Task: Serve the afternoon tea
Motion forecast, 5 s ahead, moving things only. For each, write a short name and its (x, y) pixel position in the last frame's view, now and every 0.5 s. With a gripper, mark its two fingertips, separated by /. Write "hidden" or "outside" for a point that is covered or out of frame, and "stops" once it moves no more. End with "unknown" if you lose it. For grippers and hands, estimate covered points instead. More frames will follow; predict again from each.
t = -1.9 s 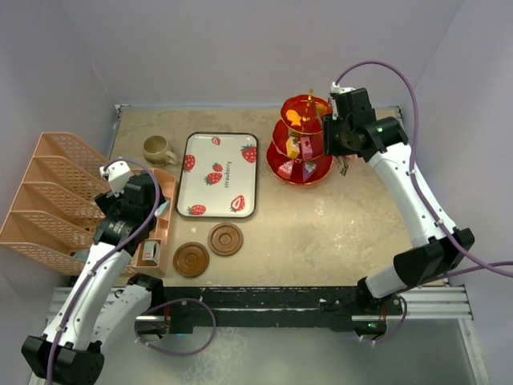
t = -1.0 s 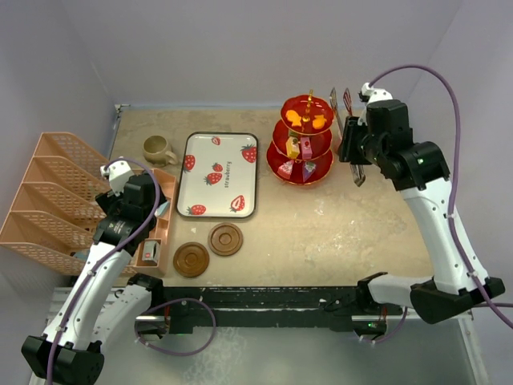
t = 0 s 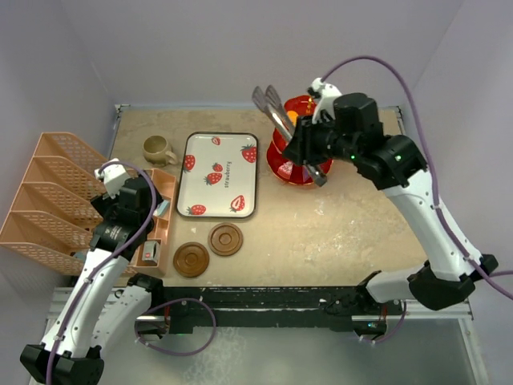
metal tongs: (289, 133) (253, 151) (230, 174) (224, 184) (228, 176) (226, 182) (225, 183) stops
robot's right gripper: (284, 151)/(294, 149) (246, 167)/(256, 163) (220, 195)/(230, 192) (220, 199)/(228, 197) (220, 188)/(229, 188) (223, 194)/(233, 193) (221, 194)/(236, 193) (214, 181)/(232, 178) (228, 223)/(247, 218) (232, 238)/(251, 233) (235, 236)/(255, 233)

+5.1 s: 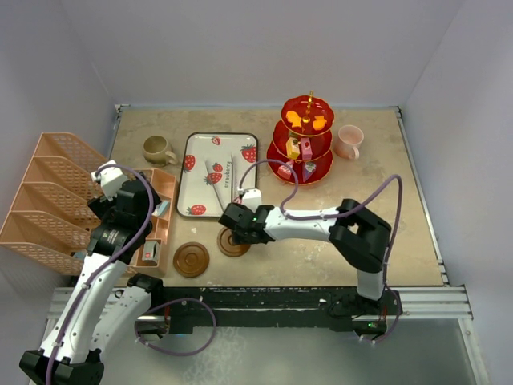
round wooden coaster: (234, 241) (264, 229) (276, 224) stops
round wooden coaster: (191, 259) (191, 259) (191, 259) (191, 259) (191, 260) (205, 261) (231, 263) (255, 262) (274, 257) (283, 254) (283, 254)
robot's left gripper: (114, 209)/(144, 191) (113, 209)/(143, 191) (114, 209)/(144, 191) (110, 210)/(140, 191) (105, 212)/(134, 191) (103, 213)/(132, 192) (106, 213)/(135, 192) (107, 212)/(136, 192) stops
robot's right gripper: (243, 237)/(264, 234) (281, 224)/(301, 227) (275, 206)/(296, 207) (211, 262)/(232, 255) (201, 264)/(223, 259) (198, 256)/(219, 252) (236, 261)/(256, 260) (281, 254)/(300, 259) (308, 242)/(325, 251) (260, 262)/(277, 260) (268, 264)/(286, 262)

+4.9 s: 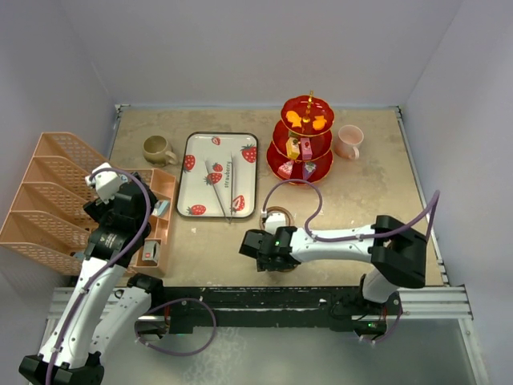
round wooden coaster: (283, 254) (287, 252) (293, 246) (302, 241) (320, 227) (321, 225) stops
robot's right gripper: (266, 264)/(283, 263) (283, 242)/(299, 245) (278, 243)/(296, 244) (285, 237)/(302, 240) (305, 215)/(320, 219) (293, 204)/(311, 206) (314, 214)/(338, 227) (317, 229)/(338, 244) (310, 222)/(330, 235) (310, 203)/(332, 213) (267, 185)/(288, 183)

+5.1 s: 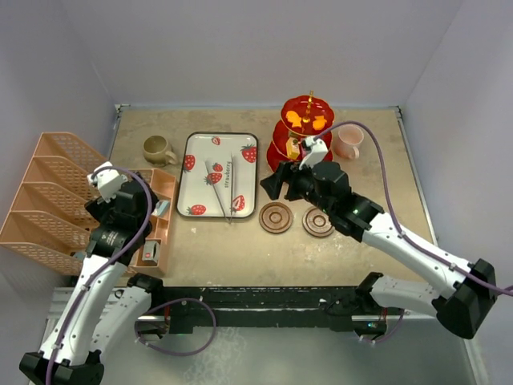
olive green mug: (159, 151) (159, 151) (159, 151) (159, 151) (159, 151) (159, 151) (159, 151) (158, 151) (158, 151) (157, 144) (168, 141)
robot's left gripper: (111, 210)/(140, 191) (113, 183)/(144, 165) (119, 145)/(149, 127) (102, 140)/(131, 124) (127, 147)/(148, 137) (130, 153)/(146, 145) (142, 155)/(150, 151) (144, 154)/(147, 153) (145, 156)/(147, 155) (142, 149)/(144, 149) (149, 144)/(151, 143)
robot's right gripper: (263, 181)/(284, 177) (258, 170)/(280, 166) (260, 168)/(284, 162) (259, 170)/(283, 162) (264, 179)/(288, 170) (264, 181)/(288, 172) (264, 183)/(288, 174) (264, 183)/(288, 175) (265, 183)/(289, 175) (261, 189)/(283, 176) (252, 195)/(270, 179)

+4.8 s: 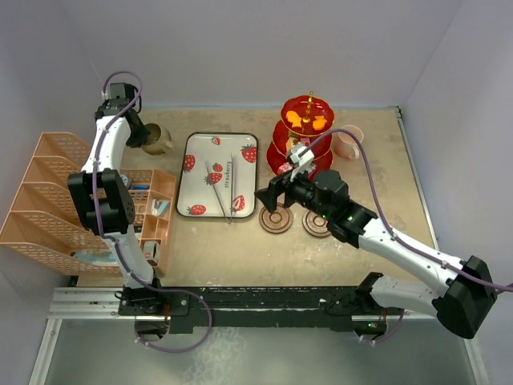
olive green mug: (155, 139) (187, 144) (199, 171) (203, 179) (202, 182) (198, 185) (194, 183) (193, 181) (196, 183) (219, 193) (251, 204)
robot's left gripper: (142, 145)/(144, 144) (169, 146)/(171, 146) (181, 174)/(183, 173) (186, 182)/(188, 181) (185, 186)/(188, 185) (183, 188)/(185, 188) (180, 186)/(182, 186) (179, 184)/(182, 184) (180, 183)/(185, 182) (183, 176)/(199, 171) (170, 177)/(192, 169)
robot's right gripper: (255, 192)/(275, 177) (245, 198)/(264, 180) (228, 207)/(245, 190) (218, 206)/(232, 193) (208, 196)/(218, 188) (206, 198)/(215, 190) (205, 197)/(211, 190) (206, 194)/(208, 192) (207, 195)/(210, 193) (225, 212)/(228, 210) (258, 217)/(261, 215)

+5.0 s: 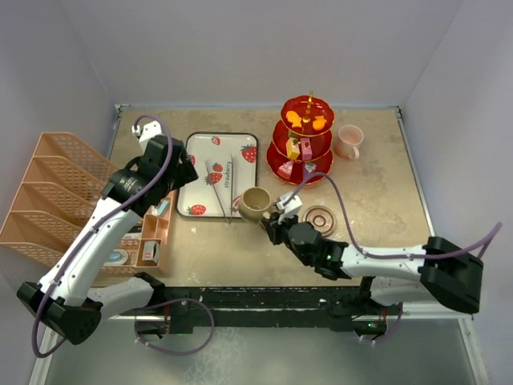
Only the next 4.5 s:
olive green mug: (256, 205) (271, 208) (281, 211) (277, 214) stops
robot's left gripper: (168, 179)/(191, 170) (147, 185)/(172, 177) (137, 198)/(162, 190) (137, 197)/(162, 188) (137, 197)/(163, 188) (139, 198)/(165, 189) stops
robot's right gripper: (262, 219)/(266, 217) (287, 221)/(291, 219) (286, 227)/(290, 225) (282, 227)/(285, 226) (280, 226)/(284, 225) (278, 223)/(289, 219) (272, 228)/(284, 225) (269, 228)/(281, 226) (273, 220)/(286, 218) (294, 203)/(308, 204)

